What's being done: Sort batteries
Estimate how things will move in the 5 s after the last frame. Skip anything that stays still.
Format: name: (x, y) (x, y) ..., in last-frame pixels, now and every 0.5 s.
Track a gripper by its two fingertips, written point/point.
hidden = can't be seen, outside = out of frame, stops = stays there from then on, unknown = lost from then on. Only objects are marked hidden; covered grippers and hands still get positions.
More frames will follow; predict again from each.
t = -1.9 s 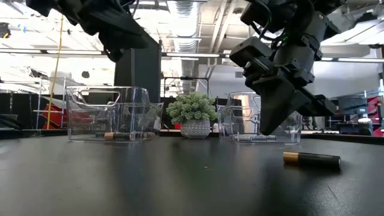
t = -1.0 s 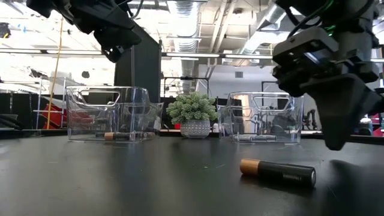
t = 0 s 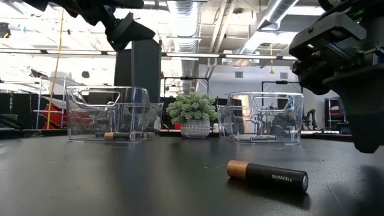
left gripper: (154, 34)/(119, 50) (161, 46)/(130, 58) (167, 69)/(150, 77) (190, 133)/(212, 131) (283, 175)/(298, 162) (339, 180)/(323, 165) (350, 174)/(324, 161) (337, 165)/(320, 157) (323, 156)/(315, 154) (313, 152)/(309, 151) (312, 150)/(309, 149)
right gripper: (367, 152)/(362, 140) (369, 152)/(364, 140) (374, 150)/(370, 139) (383, 144)/(383, 134) outside outside outside outside outside outside outside

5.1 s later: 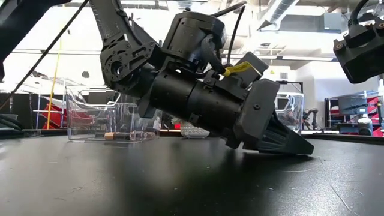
left gripper: (313, 149)/(310, 149) (323, 151)/(320, 150) (297, 101)/(294, 101) (224, 65)/(221, 65) (163, 82)/(160, 81) (141, 115)/(138, 114) (136, 127)/(134, 126) (138, 129)/(135, 128) (138, 130)/(134, 129) (139, 131)/(133, 130) (141, 131)/(132, 130)
right gripper: outside outside outside outside outside (370, 152)/(365, 141) (341, 149)/(342, 139) (330, 148)/(333, 138) (328, 148)/(331, 138) (330, 149)/(332, 138) (332, 149)/(334, 139)

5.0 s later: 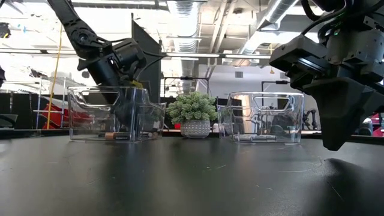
left gripper: (141, 131)/(132, 130) (148, 102)/(140, 103) (150, 88)/(141, 90) stops

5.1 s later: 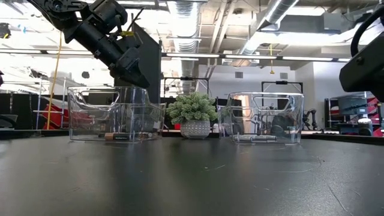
silver battery: hidden hidden hidden hidden (291, 80) (254, 90) (253, 112) (252, 121) (251, 130) (249, 135) (249, 136)
right gripper: outside outside outside (355, 124)/(357, 121) (289, 82)/(292, 80) (252, 90)/(255, 90) (252, 112)/(255, 112) (251, 121)/(254, 120) (250, 129)/(254, 127) (252, 121)/(257, 119) (256, 79)/(261, 77)

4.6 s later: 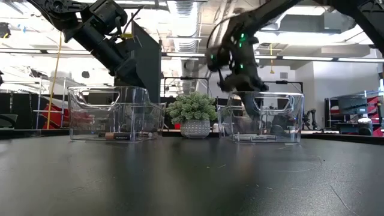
left gripper: (145, 89)/(137, 91) (143, 91)/(135, 93) (131, 70)/(121, 72) (107, 55)/(78, 68) (101, 43)/(75, 66) (100, 47)/(76, 68) (100, 52)/(77, 71) stops
right gripper: (252, 118)/(258, 117) (257, 69)/(261, 66) (264, 51)/(267, 48) (267, 62)/(270, 59) (268, 56)/(271, 53) (276, 55)/(291, 51) (284, 63)/(312, 58) (291, 81)/(321, 84) (300, 63)/(325, 82) (304, 61)/(327, 85) (302, 81)/(326, 96)

